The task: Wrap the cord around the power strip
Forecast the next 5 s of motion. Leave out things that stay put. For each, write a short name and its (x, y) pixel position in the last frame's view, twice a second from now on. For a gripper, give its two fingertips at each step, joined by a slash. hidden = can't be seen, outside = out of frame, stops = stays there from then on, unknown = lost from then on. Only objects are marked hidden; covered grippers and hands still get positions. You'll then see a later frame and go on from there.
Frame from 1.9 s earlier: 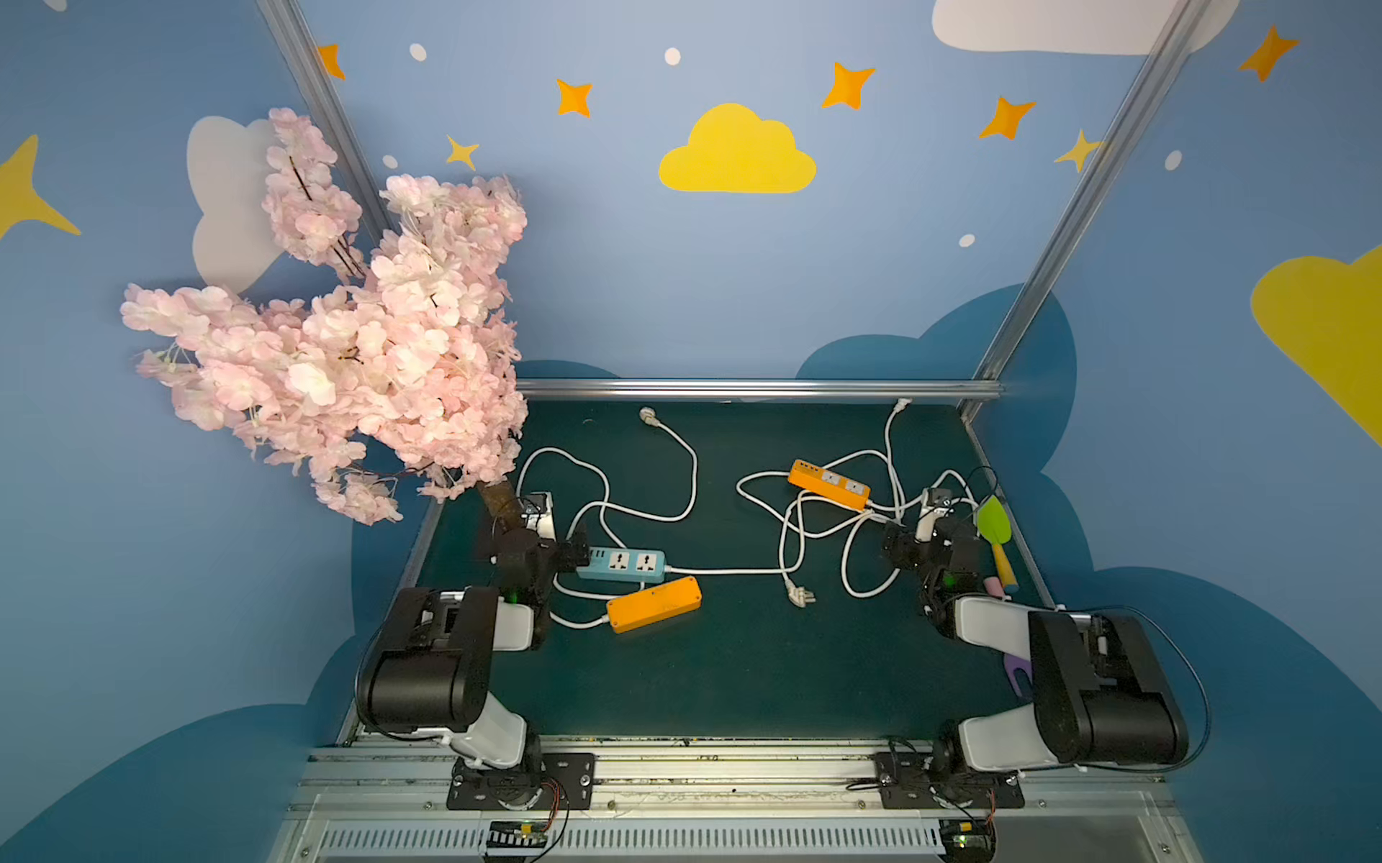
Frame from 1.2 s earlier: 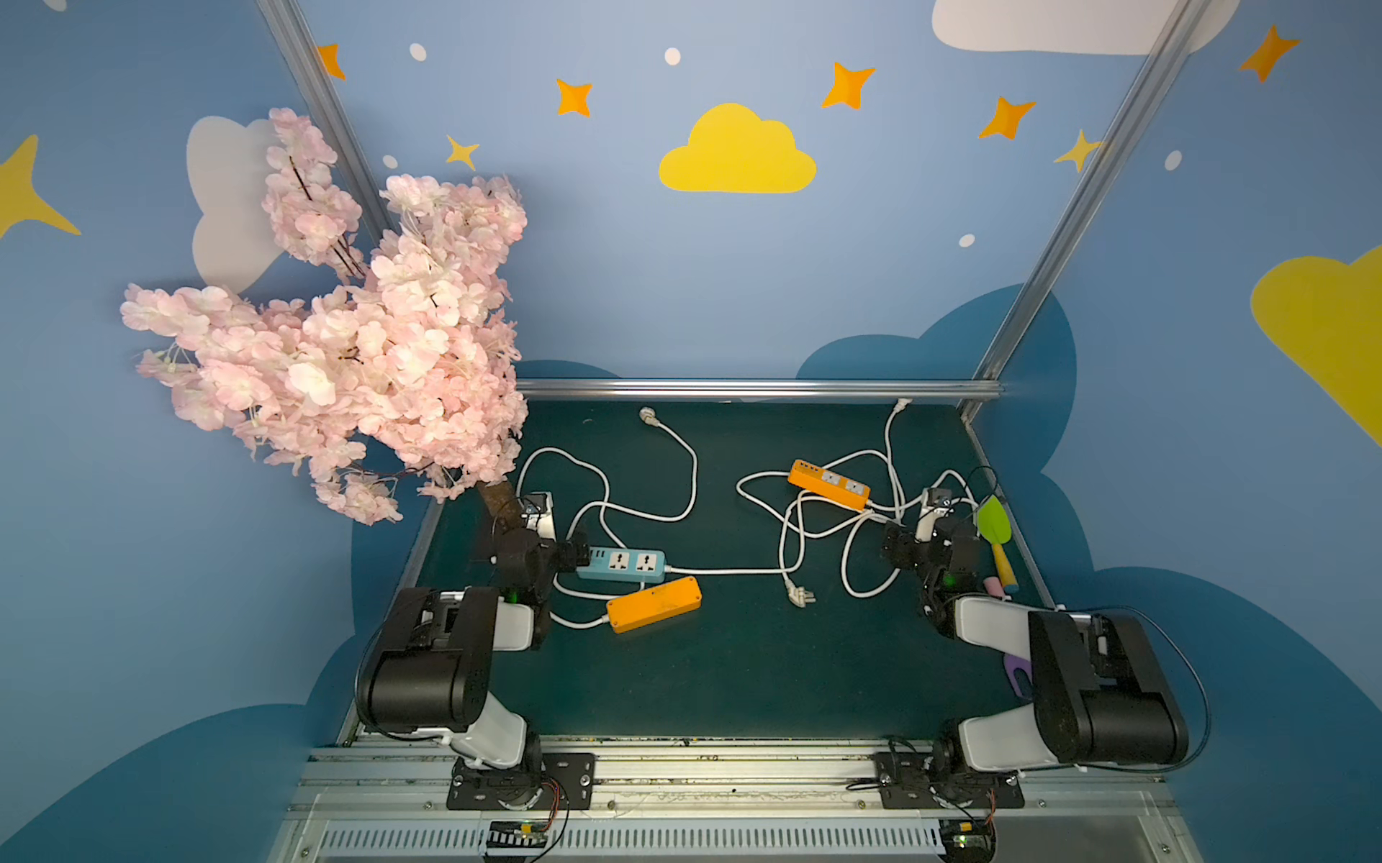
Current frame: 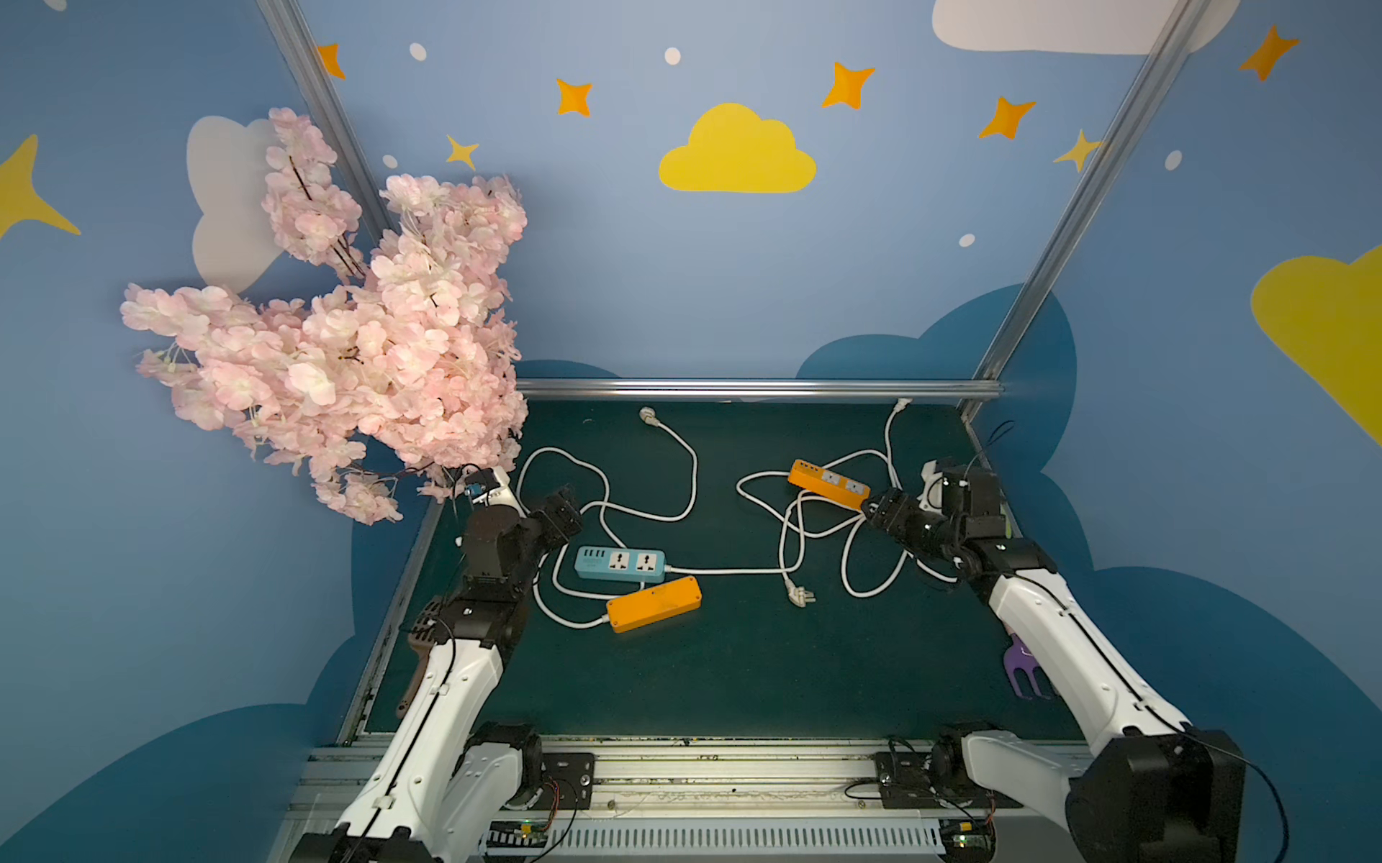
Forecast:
orange power strip: (654, 604) (654, 604) (654, 604) (657, 610) (659, 620) (667, 600) (730, 480) (738, 449) (731, 447) (737, 464) (748, 482)
white cord with plug: (602, 513) (602, 513) (602, 513) (602, 513) (605, 510) (611, 498) (635, 457) (648, 455) (652, 459) stops
left gripper: (585, 522)/(566, 490) (618, 537)/(614, 509) (605, 544)/(599, 516) (596, 543)/(590, 515) (591, 535)/(584, 507) (607, 507)/(598, 481) (692, 516)/(687, 495) (727, 524)/(718, 500) (732, 517)/(716, 496) (733, 525)/(716, 505) (735, 534)/(719, 515)
right gripper: (864, 513)/(881, 488) (755, 550)/(758, 523) (678, 599)/(668, 576) (658, 622)/(648, 598) (655, 636)/(650, 610) (659, 615)/(667, 583) (720, 484)/(732, 475) (727, 447)/(740, 448) (720, 445)/(735, 447) (725, 449)/(743, 459) (735, 452)/(756, 472)

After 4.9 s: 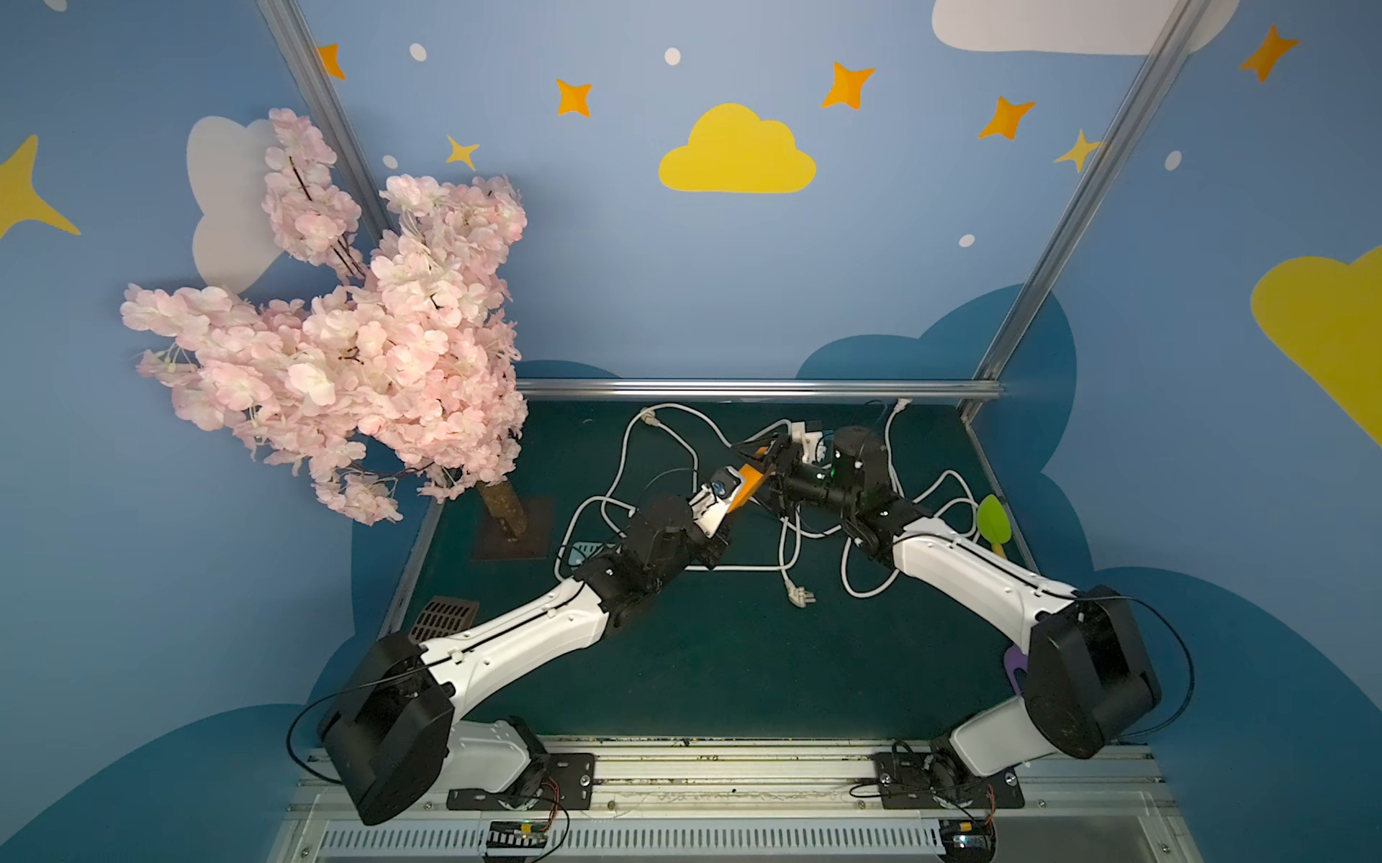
orange power strip: (745, 483) (757, 475) (770, 466) (779, 456) (773, 446) (768, 441) (775, 396) (787, 348) (792, 338) (722, 312) (718, 377)
white cord with plug: (654, 464) (660, 466) (665, 468) (671, 469) (673, 469) (672, 470) (674, 462) (677, 452) (678, 451) (683, 470) (692, 491)
left gripper: (734, 537)/(717, 518) (737, 523)/(725, 505) (740, 509)/(732, 493) (747, 496)/(739, 480) (758, 484)/(743, 468) (762, 474)/(746, 463) (768, 432)/(753, 431) (777, 392)/(762, 398) (783, 385)/(768, 391) (727, 353)/(708, 361) (713, 409)/(697, 406)
right gripper: (732, 453)/(754, 472) (746, 448)/(766, 468) (760, 444)/(778, 463) (770, 434)/(787, 456) (764, 420)/(784, 448) (758, 412)/(783, 446) (766, 418)/(784, 448) (757, 426)/(766, 447) (742, 420)/(753, 440) (730, 441)/(738, 454) (761, 477)/(767, 484)

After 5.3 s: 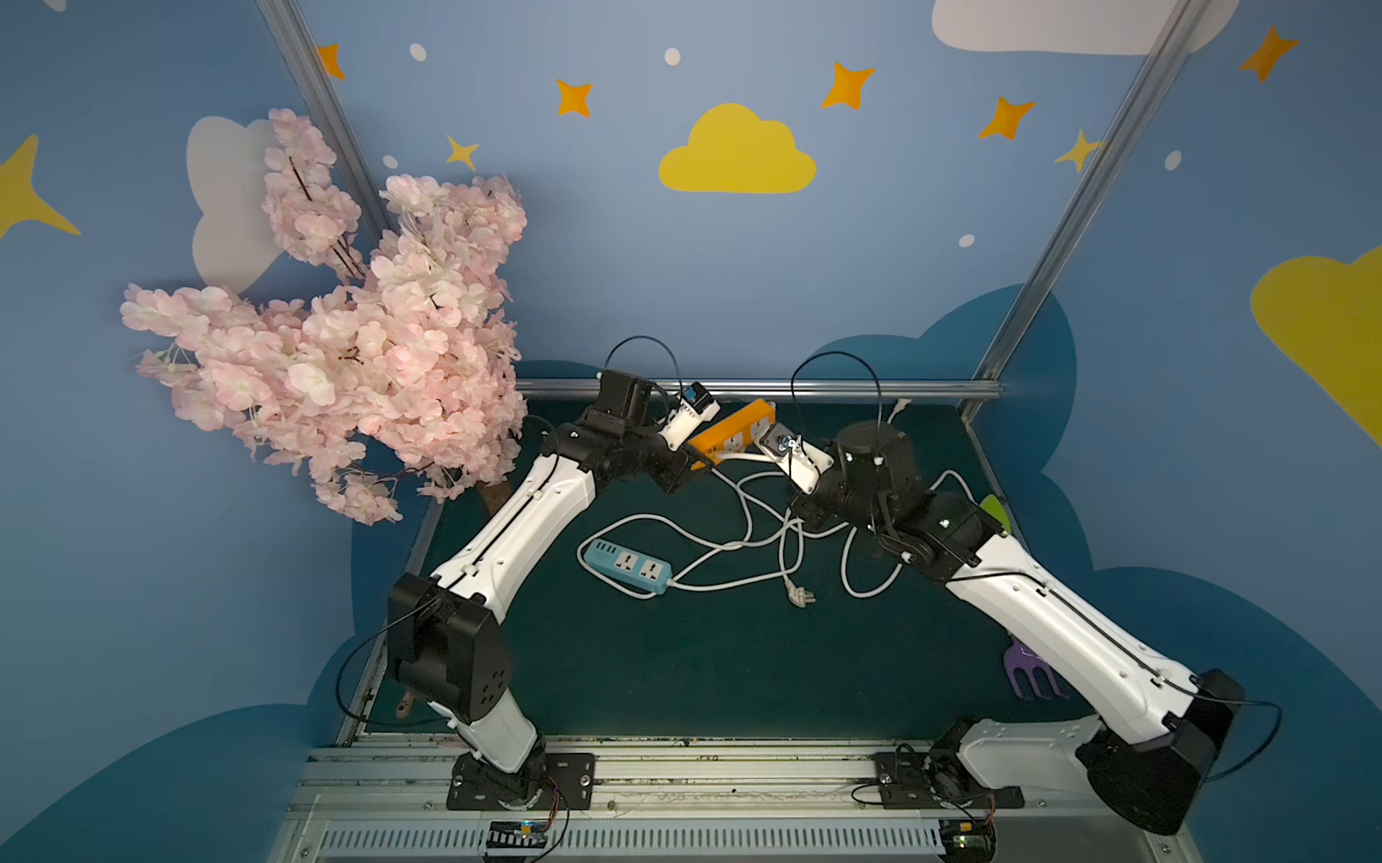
orange power strip: (730, 436) (756, 470) (749, 438) (741, 398) (728, 358) (661, 342) (714, 430) (759, 490) (767, 431) (734, 356) (667, 316)
white cord with plug: (697, 505) (732, 488) (729, 484) (725, 480) (721, 476) (717, 472) (750, 495) (767, 479) (768, 479) (751, 438) (746, 368)
blue power strip: (628, 565) (633, 565) (633, 565) (633, 565) (633, 565) (645, 566) (700, 571) (706, 567) (713, 585) stops
left gripper: (713, 462)/(700, 449) (728, 501)/(717, 481) (727, 472)/(714, 457) (724, 437)/(710, 426) (717, 401)/(701, 395) (659, 375)/(643, 373) (695, 455)/(685, 440) (729, 515)/(718, 494) (742, 468)/(726, 453) (720, 403)/(702, 393) (669, 364)/(647, 365)
right gripper: (788, 503)/(795, 507) (814, 414)/(821, 421) (795, 423)/(801, 430) (772, 441)/(777, 449) (752, 458)/(757, 467) (770, 470)/(777, 476) (795, 459)/(801, 465) (800, 390)/(806, 397) (804, 421)/(810, 428) (756, 457)/(760, 466) (785, 388)/(791, 396)

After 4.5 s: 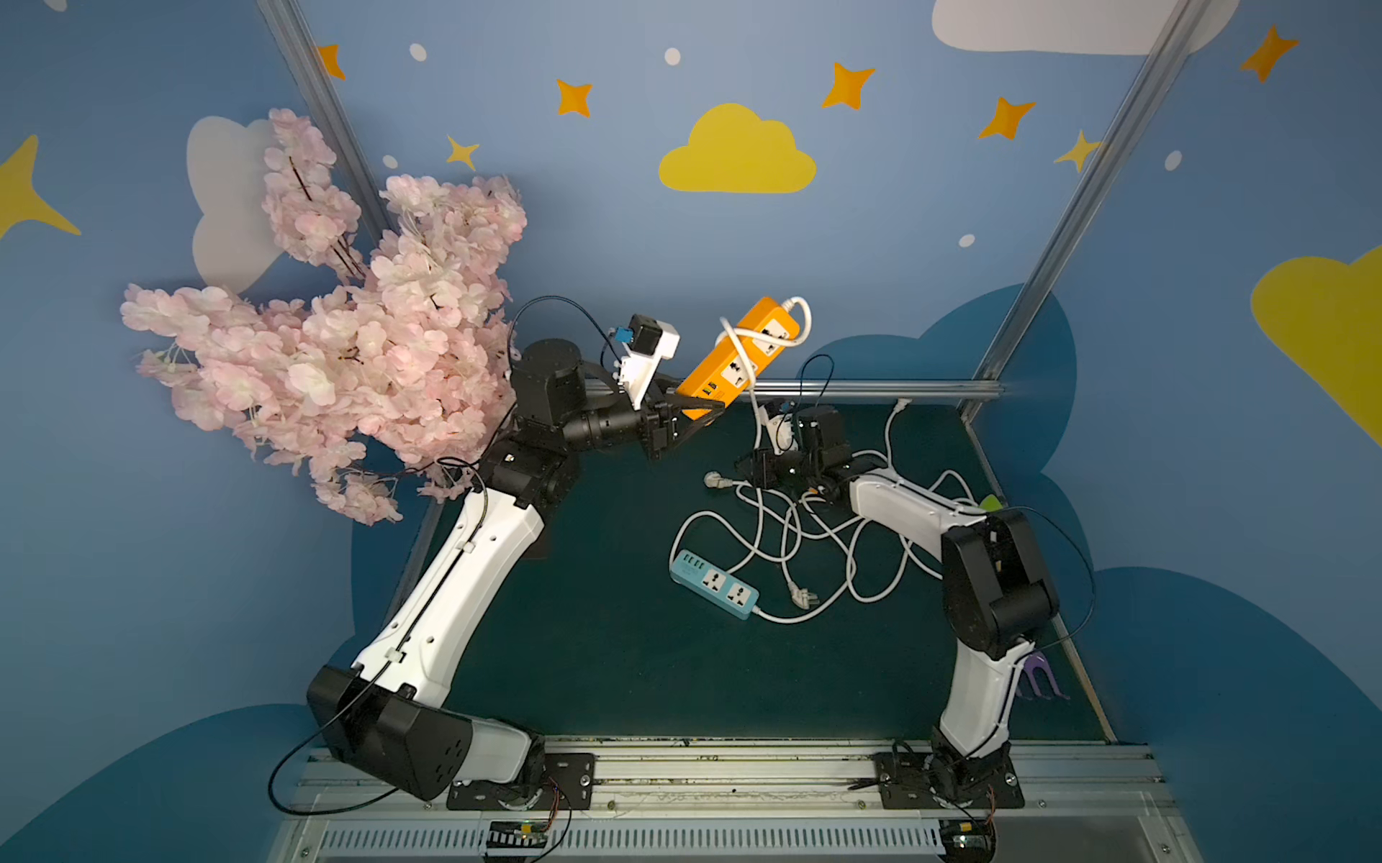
orange power strip: (739, 358) (671, 319) (637, 300) (647, 323) (679, 379) (752, 459) (751, 410) (685, 353) (662, 388) (711, 455) (766, 484)
white cord with plug: (751, 442) (746, 372) (741, 346) (738, 387) (751, 420) (787, 446) (772, 444) (738, 436) (735, 457) (758, 476) (779, 466)
left gripper: (723, 406)/(706, 395) (672, 367)/(651, 367) (646, 346)/(623, 353) (652, 364)/(631, 367) (674, 413)/(656, 406) (730, 491)/(716, 472) (732, 447)/(716, 435) (680, 392)/(662, 387) (658, 420)/(642, 411) (693, 483)/(682, 465) (738, 513)/(725, 492)
right gripper: (754, 462)/(758, 470) (783, 393)/(789, 400) (798, 388)/(804, 394) (803, 456)/(809, 463) (814, 453)/(821, 459) (803, 392)/(810, 398) (777, 428)/(783, 435) (772, 480)/(779, 487) (778, 496)/(785, 502) (781, 468)/(788, 474) (785, 413)/(791, 419)

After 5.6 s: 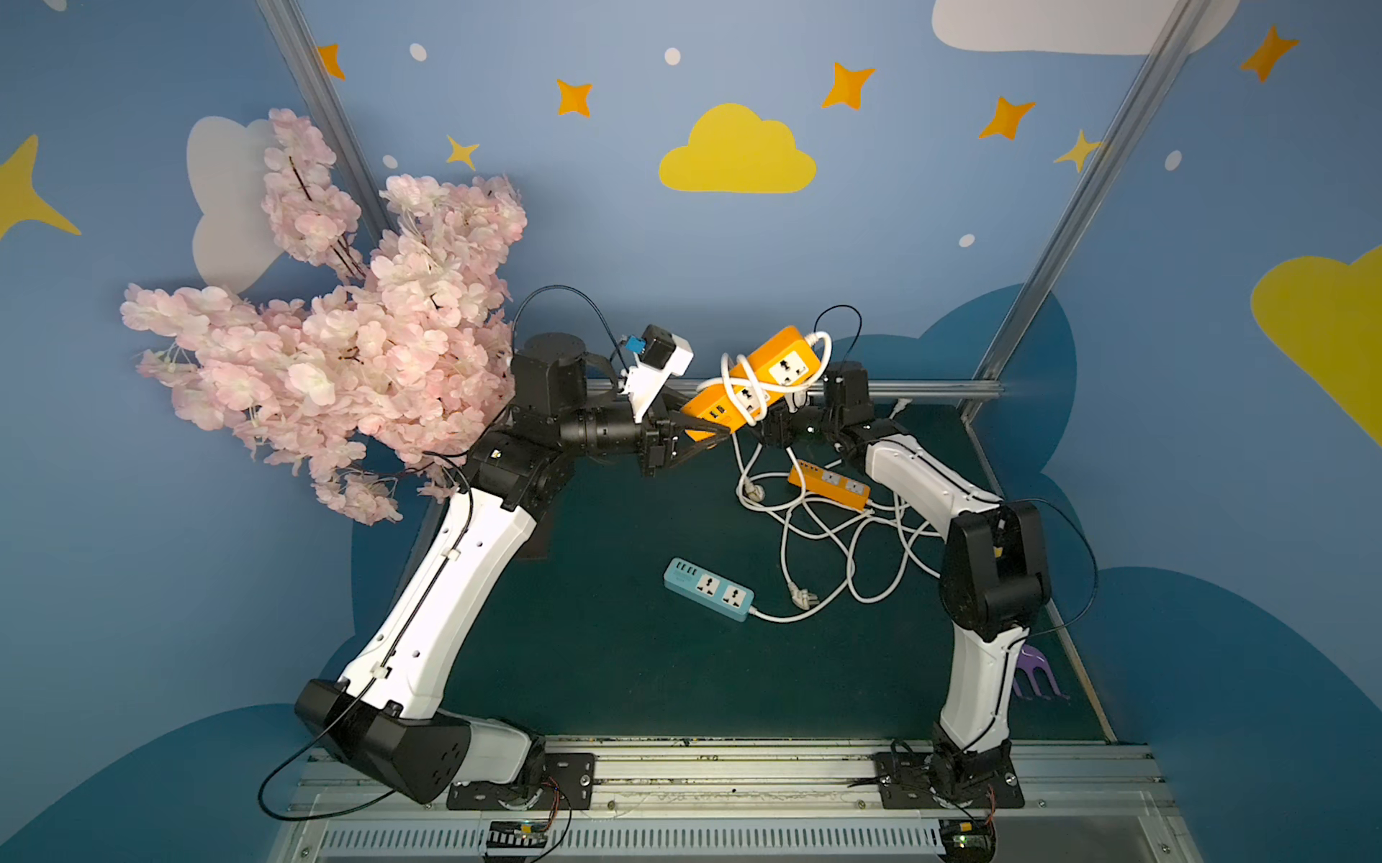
orange power strip: (751, 382) (749, 356) (754, 360) (764, 358) (733, 359) (666, 351) (680, 346) (725, 342) (736, 341) (726, 337) (688, 356)
white cord with plug: (767, 419) (759, 415) (752, 422) (754, 419) (740, 417) (727, 409) (757, 411) (759, 419) (761, 416) (754, 406) (734, 420)
left gripper: (728, 429)/(710, 416) (728, 402)/(711, 391) (734, 405)/(716, 394) (743, 403)/(726, 393) (719, 399)/(701, 391) (665, 387)/(645, 383) (675, 387)/(655, 383) (713, 385)/(693, 378) (723, 384)/(704, 376) (717, 378)/(697, 371) (682, 390)/(665, 380)
right gripper: (767, 423)/(771, 431) (772, 423)/(783, 441) (767, 427)/(777, 445) (734, 479)/(743, 496) (750, 462)/(757, 475) (814, 443)/(818, 449) (908, 461)/(914, 476) (854, 481)/(863, 507) (771, 468)/(779, 492) (743, 453)/(751, 475) (770, 511)/(776, 518)

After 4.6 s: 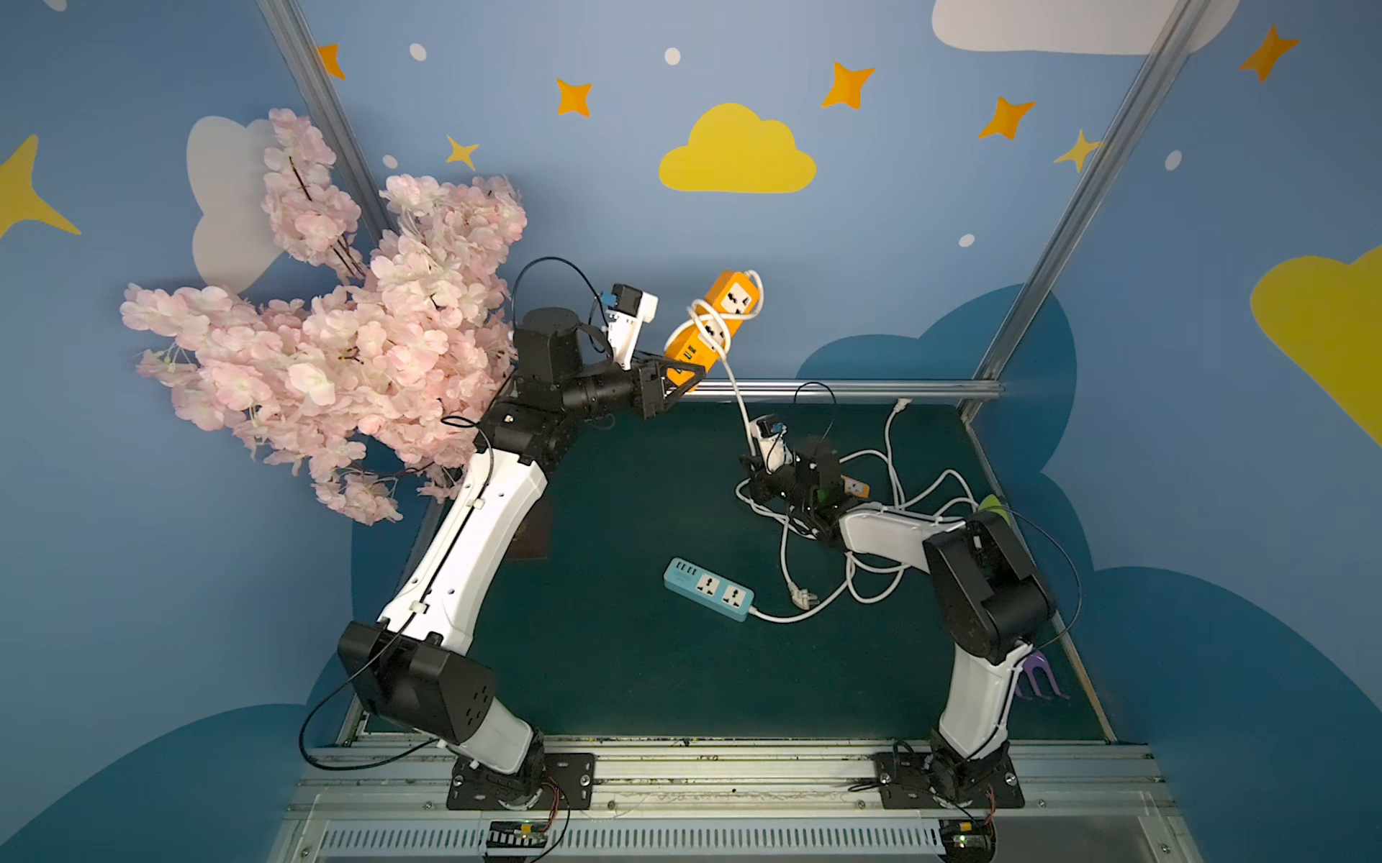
orange power strip: (710, 330) (682, 362) (756, 492) (770, 461) (758, 405) (681, 363) (689, 422) (747, 500) (763, 481) (767, 438) (770, 395)
white cord with plug: (743, 401) (732, 425) (782, 481) (785, 470) (781, 432) (728, 413) (737, 453) (774, 478) (782, 456) (783, 425) (784, 395)
left gripper: (704, 369)/(685, 365) (676, 395)/(661, 384) (732, 511)/(721, 490) (743, 492)/(730, 472) (735, 446)/(718, 432) (675, 400)/(656, 392) (680, 447)/(667, 434) (723, 517)/(713, 498) (737, 504)/(726, 487) (742, 471)/(729, 456) (748, 438)/(731, 425)
right gripper: (747, 468)/(754, 477) (775, 522)/(782, 529) (801, 434)/(808, 440) (796, 417)/(802, 424) (777, 435)/(782, 443) (763, 492)/(769, 499) (777, 517)/(784, 523) (794, 449)/(800, 456) (796, 428)/(802, 437) stops

